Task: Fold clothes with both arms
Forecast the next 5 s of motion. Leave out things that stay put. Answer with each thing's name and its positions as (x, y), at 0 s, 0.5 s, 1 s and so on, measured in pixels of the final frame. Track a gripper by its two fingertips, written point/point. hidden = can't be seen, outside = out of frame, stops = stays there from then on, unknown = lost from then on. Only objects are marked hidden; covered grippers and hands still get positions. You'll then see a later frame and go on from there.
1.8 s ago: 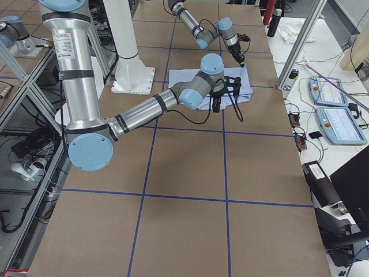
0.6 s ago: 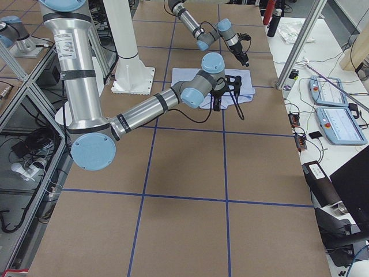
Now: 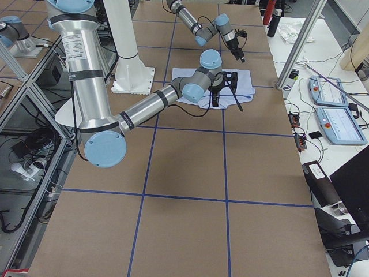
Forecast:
robot's left gripper: (239, 60)/(244, 63) (232, 51)/(236, 54) (232, 44)/(235, 47) stops
robot's right gripper: (218, 90)/(217, 105) (217, 83)/(217, 96) (217, 81)/(218, 91) (212, 80)/(214, 88) (206, 80)/(210, 86) (204, 83)/(208, 88) (203, 86)/(207, 91) (203, 88)/(207, 93) (205, 92)/(209, 97) (209, 97)/(214, 102) (212, 104)/(217, 109)

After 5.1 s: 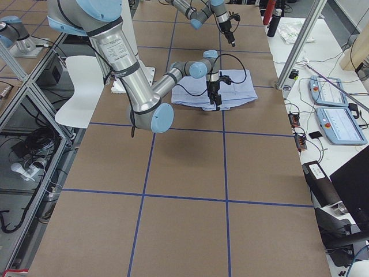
robot's right gripper: (212, 105)/(218, 110) (215, 96)/(221, 102) (215, 96)/(221, 103) (211, 95)/(217, 102) (208, 96)/(214, 103) (204, 98)/(210, 104) (204, 100)/(210, 107) (207, 104)/(212, 111) (211, 105)/(217, 113) (213, 105)/(218, 113) (216, 102)/(222, 110)

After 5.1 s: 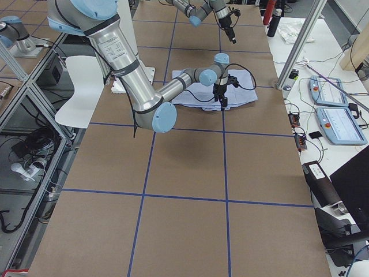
robot's left gripper: (232, 42)/(235, 44) (232, 42)/(235, 44) (232, 42)/(235, 44) (229, 43)/(232, 45) (209, 49)/(212, 50) (184, 60)/(189, 62) (172, 69)/(177, 71) (172, 72)/(176, 74) (174, 73)/(176, 75) (177, 73)/(177, 73) (179, 71)/(179, 71)
robot's right gripper: (216, 102)/(222, 110) (216, 105)/(222, 114) (218, 109)/(223, 117) (219, 104)/(225, 113) (213, 97)/(217, 107) (206, 90)/(209, 102) (205, 86)/(206, 98) (205, 86)/(206, 98) (205, 86)/(206, 99) (204, 86)/(204, 98) (194, 81)/(191, 92)

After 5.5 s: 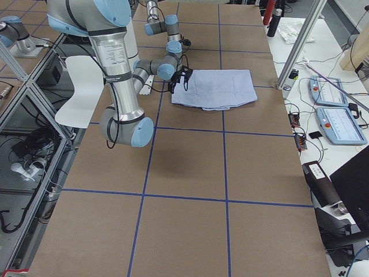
robot's left gripper: (179, 71)/(179, 71) (179, 70)/(180, 70) (180, 70)/(180, 70) (180, 70)/(180, 70) (180, 70)/(180, 70) (181, 70)/(181, 70) (181, 69)/(181, 69) (181, 69)/(181, 69) (181, 69)/(181, 69) (182, 67)/(182, 67) (178, 61)/(178, 61)
robot's right gripper: (179, 83)/(173, 93) (174, 87)/(167, 96) (179, 89)/(170, 97) (178, 92)/(170, 100) (177, 92)/(168, 99) (177, 91)/(169, 98) (177, 91)/(169, 98) (176, 94)/(172, 97) (176, 95)/(175, 95) (177, 91)/(177, 91) (174, 82)/(173, 82)

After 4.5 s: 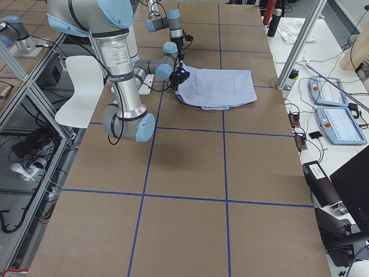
light blue shirt: (214, 88) (208, 86) (197, 83) (187, 80) (180, 79) (181, 79) (183, 81) (185, 82) (186, 82) stops
robot's left gripper: (181, 67)/(181, 67) (177, 60)/(177, 60) (172, 51)/(172, 51) (162, 40)/(162, 40) (157, 39)/(157, 39) (163, 41)/(163, 41) (173, 44)/(173, 44) (187, 52)/(187, 52) (195, 58)/(195, 58) (197, 60)/(197, 60) (200, 61)/(200, 61)
robot's right gripper: (177, 90)/(176, 90) (173, 81)/(173, 81) (165, 73)/(165, 73) (156, 64)/(156, 64) (154, 58)/(154, 59) (166, 64)/(165, 64) (176, 71)/(176, 71) (184, 75)/(184, 75) (191, 80)/(191, 80) (198, 82)/(198, 82) (203, 81)/(202, 81)

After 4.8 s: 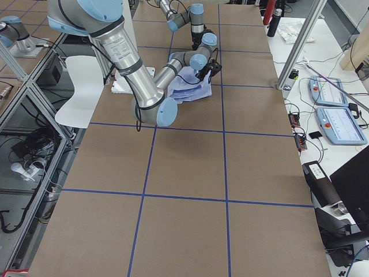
robot's left gripper: (198, 61)/(198, 61) (202, 62)/(202, 62) (204, 64)/(204, 64) (205, 64)/(205, 64) (209, 57)/(213, 59) (210, 53)/(217, 55) (210, 52)/(217, 54) (203, 52)/(210, 55) (190, 58)/(195, 61) (183, 65)/(185, 67) (184, 68)/(184, 68)
robot's right gripper: (202, 81)/(201, 81) (203, 83)/(203, 83) (203, 84)/(203, 84) (204, 83)/(203, 84) (209, 76)/(202, 83) (202, 73)/(195, 82) (201, 78)/(198, 87) (209, 79)/(207, 88) (218, 78)/(216, 88) (225, 75)/(224, 85) (228, 70)/(227, 81)

